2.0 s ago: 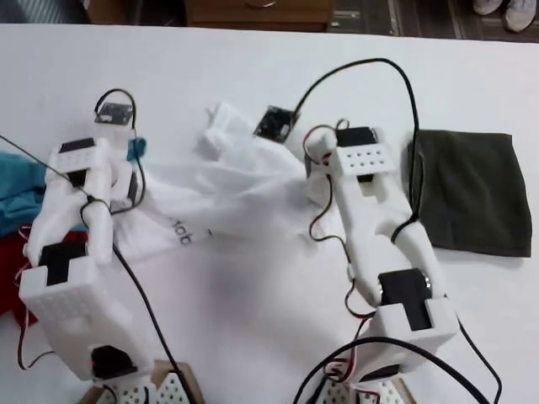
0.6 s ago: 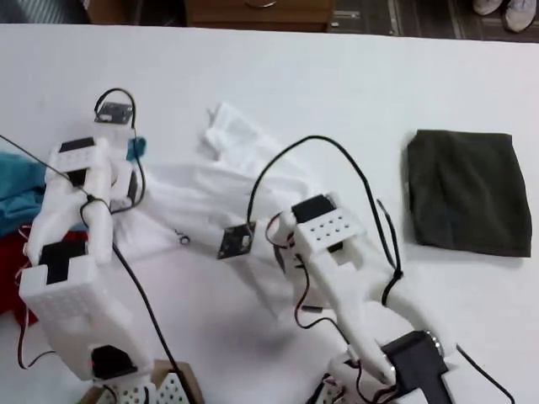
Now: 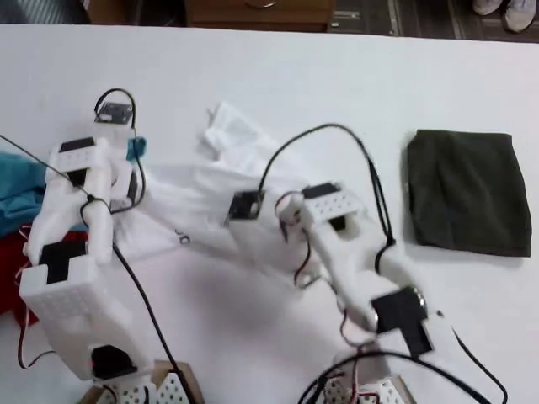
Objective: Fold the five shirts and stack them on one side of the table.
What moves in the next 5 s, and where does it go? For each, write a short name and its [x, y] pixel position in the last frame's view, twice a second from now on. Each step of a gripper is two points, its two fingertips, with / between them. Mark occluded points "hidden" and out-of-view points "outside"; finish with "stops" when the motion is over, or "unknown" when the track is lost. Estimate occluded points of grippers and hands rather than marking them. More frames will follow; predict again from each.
white printed shirt: [236, 205] [225, 185] [221, 185] [230, 193] stops
left gripper: [139, 187]/[134, 189] [139, 187]/[134, 189] [139, 187]/[134, 189] [139, 187]/[134, 189] [139, 187]/[134, 189] [139, 187]/[134, 189] [139, 187]/[134, 189] [139, 187]/[134, 189] [139, 187]/[134, 189] [139, 187]/[134, 189] [144, 172]/[139, 172]
right gripper: [293, 251]/[299, 248] [311, 177]/[318, 174] [287, 175]/[300, 171] [296, 217]/[310, 213] [300, 236]/[314, 231] [298, 244]/[312, 239] [295, 229]/[307, 224] [295, 231]/[307, 226] [295, 223]/[304, 219] [298, 198]/[312, 193] [350, 161]/[372, 149]

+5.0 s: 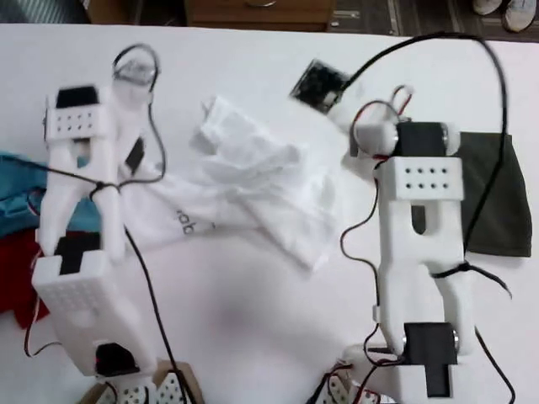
white printed shirt: [233, 194] [235, 194] [236, 194] [237, 194] [237, 194] [237, 194] [237, 194] [237, 194] [237, 194] [241, 190] [248, 183]
left gripper: [144, 172]/[139, 172] [155, 172]/[150, 172] [166, 173]/[161, 172] [170, 173]/[165, 172] [170, 173]/[165, 172] [170, 173]/[165, 172] [170, 173]/[165, 172] [170, 173]/[165, 172] [170, 173]/[165, 172] [170, 170]/[165, 168] [170, 164]/[164, 162]
right gripper: [350, 161]/[372, 149] [339, 185]/[360, 174] [327, 209]/[348, 198] [321, 219]/[341, 208] [318, 219]/[338, 208] [315, 218]/[336, 208] [315, 218]/[334, 208] [314, 225]/[326, 218] [314, 220]/[321, 216] [329, 205]/[335, 202] [350, 193]/[356, 189]

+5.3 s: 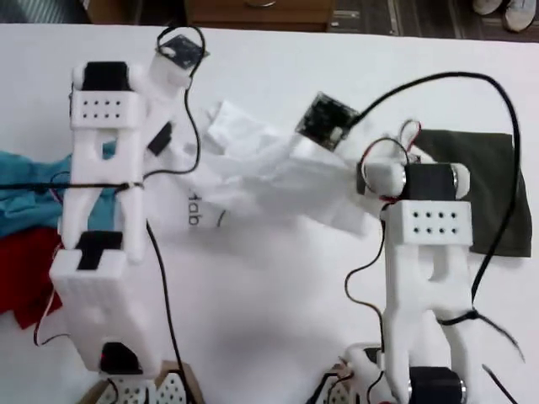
white printed shirt: [252, 179] [253, 198] [255, 200] [256, 201] stops
left gripper: [169, 161]/[164, 158] [191, 191]/[186, 189] [191, 193]/[186, 191] [190, 191]/[185, 189] [190, 192]/[185, 189] [190, 192]/[185, 189] [191, 192]/[186, 189] [191, 192]/[186, 189] [191, 190]/[186, 188] [191, 187]/[186, 184] [191, 185]/[186, 183]
right gripper: [363, 185]/[369, 181] [343, 219]/[353, 213] [330, 232]/[348, 220] [337, 228]/[355, 216] [346, 231]/[369, 215] [347, 252]/[370, 236] [351, 255]/[374, 240] [352, 256]/[374, 242] [354, 248]/[376, 234] [359, 229]/[382, 215] [356, 234]/[378, 221]

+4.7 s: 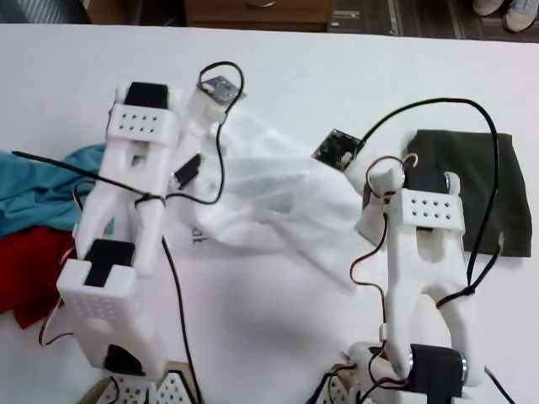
white printed shirt: [259, 203] [259, 203] [259, 203] [259, 203] [259, 201] [259, 200] [258, 198] [256, 195] [253, 192] [247, 197] [245, 198]
left gripper: [191, 185]/[186, 183] [191, 185]/[186, 183] [191, 185]/[186, 183] [191, 185]/[186, 183] [191, 185]/[186, 183] [191, 185]/[186, 183] [187, 183]/[182, 180] [177, 177]/[172, 174] [167, 171]/[162, 167] [156, 199]/[151, 195] [157, 202]/[152, 199]
right gripper: [360, 221]/[384, 207] [353, 243]/[374, 231] [348, 250]/[366, 239] [347, 249]/[362, 241] [352, 247]/[359, 242] [354, 233]/[360, 229] [357, 223]/[366, 217] [361, 224]/[376, 212] [365, 224]/[387, 207] [337, 183]/[360, 167] [313, 168]/[332, 157]

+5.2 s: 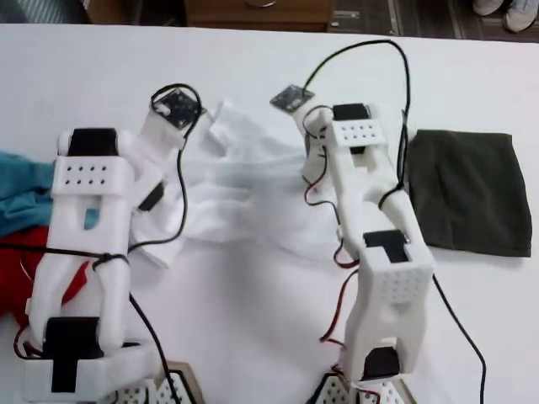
white printed shirt: [245, 198] [245, 198] [246, 196] [254, 191] [263, 201] [273, 210] [281, 219] [286, 226] [286, 229] [283, 214] [283, 183]
left gripper: [157, 201]/[152, 198] [157, 201]/[152, 198] [157, 201]/[152, 198] [161, 199]/[155, 196] [176, 189]/[171, 185] [191, 179]/[186, 175] [194, 178]/[189, 174] [195, 182]/[190, 178] [196, 185]/[191, 181] [181, 178]/[176, 173] [165, 163]/[160, 159]
right gripper: [308, 172]/[325, 162] [311, 179]/[318, 175] [319, 171]/[325, 168] [337, 156]/[343, 153] [344, 190]/[351, 186] [351, 223]/[358, 219] [363, 255]/[370, 250] [366, 286]/[378, 276] [361, 295]/[379, 281] [378, 258]/[390, 248] [398, 186]/[412, 174]

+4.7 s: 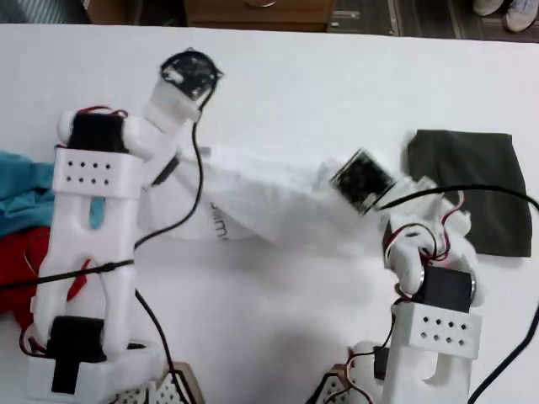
white printed shirt: [280, 205] [286, 169] [292, 118] [308, 132] [273, 169] [276, 198] [278, 221] stops
left gripper: [171, 173]/[166, 168] [162, 157]/[157, 153] [136, 109]/[131, 104] [123, 107]/[118, 103] [138, 150]/[132, 146] [156, 184]/[151, 180] [170, 211]/[165, 208] stops
right gripper: [390, 234]/[397, 228] [403, 154]/[423, 138] [434, 102]/[477, 53] [452, 123]/[501, 54] [407, 174]/[433, 150] [370, 239]/[393, 220] [344, 289]/[365, 274] [360, 284]/[382, 266] [346, 310]/[370, 293] [349, 308]/[373, 289] [352, 307]/[376, 284]

